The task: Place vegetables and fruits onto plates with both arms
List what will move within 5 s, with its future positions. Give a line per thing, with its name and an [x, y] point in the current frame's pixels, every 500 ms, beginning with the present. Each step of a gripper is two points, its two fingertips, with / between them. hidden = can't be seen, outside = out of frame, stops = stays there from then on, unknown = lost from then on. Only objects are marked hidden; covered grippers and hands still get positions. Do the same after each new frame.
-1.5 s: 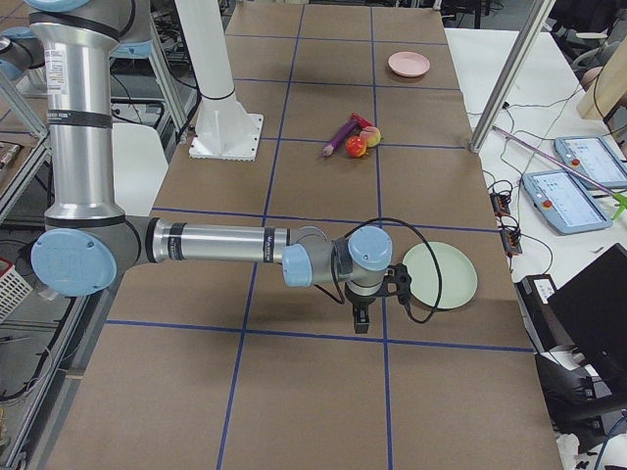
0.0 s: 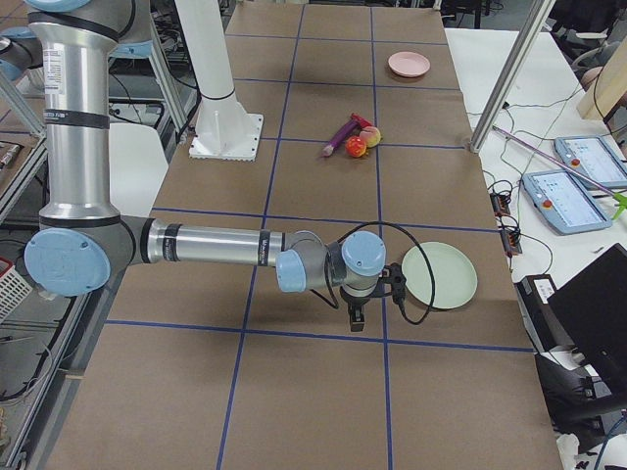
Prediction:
red chili pepper: [362, 121] [362, 121] [362, 121] [362, 121] [362, 121] [362, 121] [362, 121] [362, 121] [362, 121] [376, 97] [397, 58]
robot's left gripper: outside [360, 10]/[356, 16] [365, 44]/[361, 51] [366, 83]/[359, 91] [369, 107]/[361, 116] [373, 114]/[363, 124] [371, 117]/[362, 127] [370, 119]/[362, 129] [369, 123]/[363, 131] [389, 104]/[387, 109] [406, 57]/[406, 61]
robot's right gripper: [351, 289]/[354, 322] [352, 276]/[356, 308] [350, 254]/[357, 284] [352, 239]/[359, 268] [353, 235]/[360, 263] [352, 234]/[360, 262] [352, 235]/[360, 263] [352, 235]/[359, 263] [352, 236]/[359, 264] [354, 232]/[361, 260] [359, 216]/[365, 243]

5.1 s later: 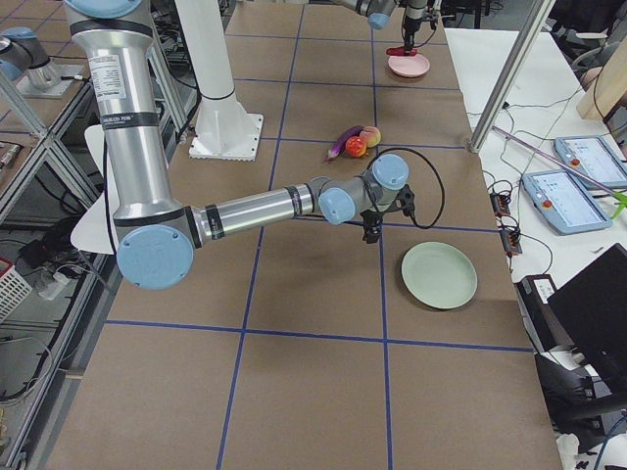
red chili pepper: [401, 51] [403, 56] [406, 60] stops
red pomegranate: [356, 147] [356, 147] [356, 147] [356, 147] [356, 147] [356, 147] [356, 146] [357, 146] [378, 146] [401, 159] [433, 204]
robot's left gripper: [405, 53]/[406, 57] [403, 50]/[404, 55] [408, 52]/[411, 59] [411, 48]/[418, 59] [412, 48]/[419, 60] [412, 48]/[419, 60] [412, 49]/[419, 60] [411, 49]/[419, 60] [412, 53]/[419, 64] [400, 76]/[411, 85] [376, 101]/[391, 108]
robot's right gripper: [360, 210]/[366, 236] [360, 162]/[362, 185] [349, 137]/[350, 158] [351, 130]/[351, 149] [355, 130]/[355, 149] [357, 134]/[357, 153] [356, 135]/[356, 154] [356, 137]/[355, 153] [364, 131]/[362, 147] [404, 146]/[401, 163] [435, 194]/[434, 212]

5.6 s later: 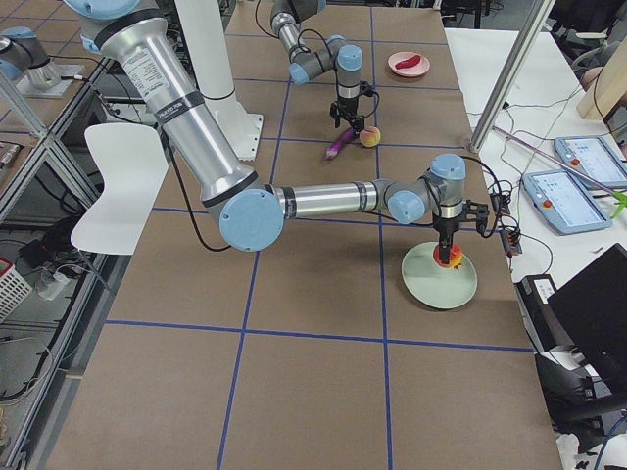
purple eggplant: [343, 141] [343, 141] [342, 140] [351, 127] [372, 97] [394, 68] [415, 60] [421, 57] [423, 57] [424, 60] [426, 63]
red pomegranate: [448, 256] [441, 279] [437, 288] stops
robot's left gripper: [341, 127]/[357, 136] [331, 136]/[348, 146] [331, 141]/[345, 148] [339, 136]/[346, 139] [347, 97]/[353, 100] [383, 74]/[389, 77] [409, 64]/[414, 67] [416, 58]/[420, 62] [416, 54]/[422, 61] [418, 49]/[428, 59] [420, 49]/[431, 58]
robot's right gripper: [447, 242]/[445, 260] [442, 259]/[439, 280] [444, 252]/[441, 275] [444, 231]/[442, 255] [433, 202]/[429, 226] [410, 171]/[403, 194] [393, 153]/[385, 176] [383, 154]/[374, 176] [372, 151]/[363, 173] [358, 134]/[349, 154] [359, 123]/[347, 141]

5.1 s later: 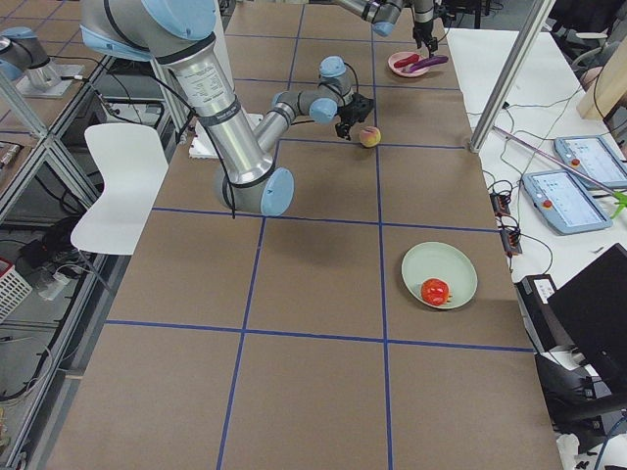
yellow-pink peach: [369, 136] [369, 136] [369, 136] [369, 136] [369, 136] [369, 136] [371, 135] [379, 135] [395, 134] [410, 179] [422, 218]
robot's left gripper: [420, 49]/[431, 58] [420, 50]/[431, 58] [419, 52]/[431, 60] [418, 53]/[430, 61] [419, 53]/[430, 61] [418, 53]/[430, 61] [417, 53]/[428, 61] [416, 53]/[428, 61] [416, 52]/[427, 59] [406, 44]/[414, 53] [393, 31]/[396, 43]
robot's right gripper: [361, 122]/[349, 139] [369, 120]/[355, 136] [372, 123]/[358, 137] [375, 124]/[360, 138] [376, 125]/[361, 139] [376, 128]/[361, 142] [377, 129]/[362, 142] [379, 126]/[365, 138] [400, 128]/[387, 142] [421, 165]/[411, 181] [425, 213]/[418, 233]

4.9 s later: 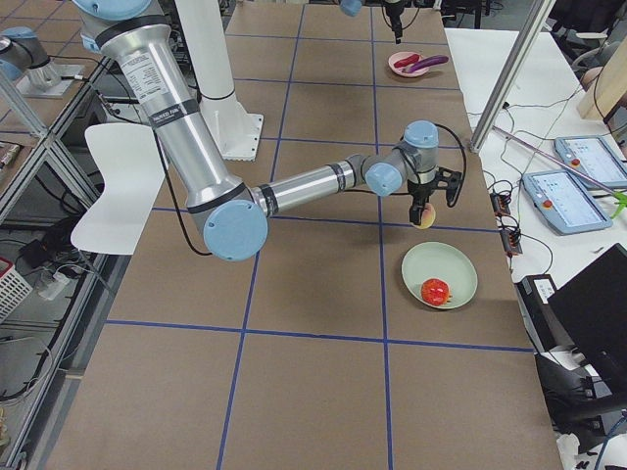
yellow-pink peach: [422, 215] [423, 231] [425, 247] [423, 257] [418, 260] stops
robot's left gripper: [394, 32]/[398, 44] [382, 25]/[382, 36] [359, 11]/[358, 20] [343, 3]/[341, 12] [337, 1]/[335, 9] [338, 3]/[335, 12] [342, 6]/[337, 15] outside/[351, 3] outside outside outside
robot's right gripper: [425, 204]/[418, 223] [425, 249]/[421, 269] [425, 250]/[422, 271] [425, 243]/[423, 264] [422, 239]/[420, 262] [410, 240]/[409, 267] [380, 255]/[380, 287] [358, 255]/[359, 288] [364, 252]/[366, 284] [367, 253]/[374, 285] [357, 257]/[365, 289]

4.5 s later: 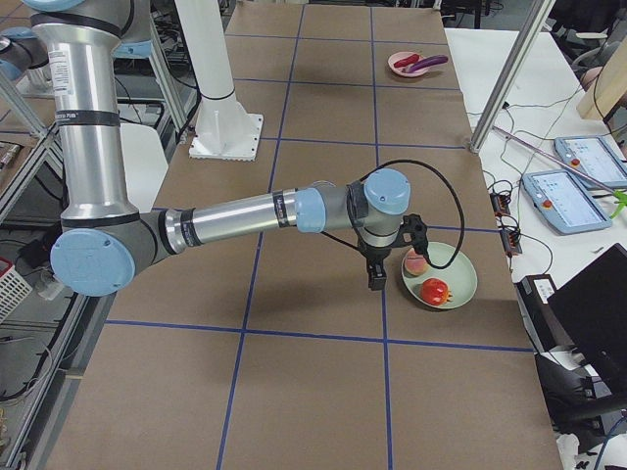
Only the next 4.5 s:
robot's right gripper: [366, 253]/[373, 285] [357, 257]/[365, 289] [355, 258]/[363, 290] [355, 263]/[361, 295] [349, 268]/[355, 301] [351, 268]/[356, 301] [352, 269]/[357, 302] [354, 265]/[360, 299] [358, 264]/[366, 296] [358, 260]/[365, 293]

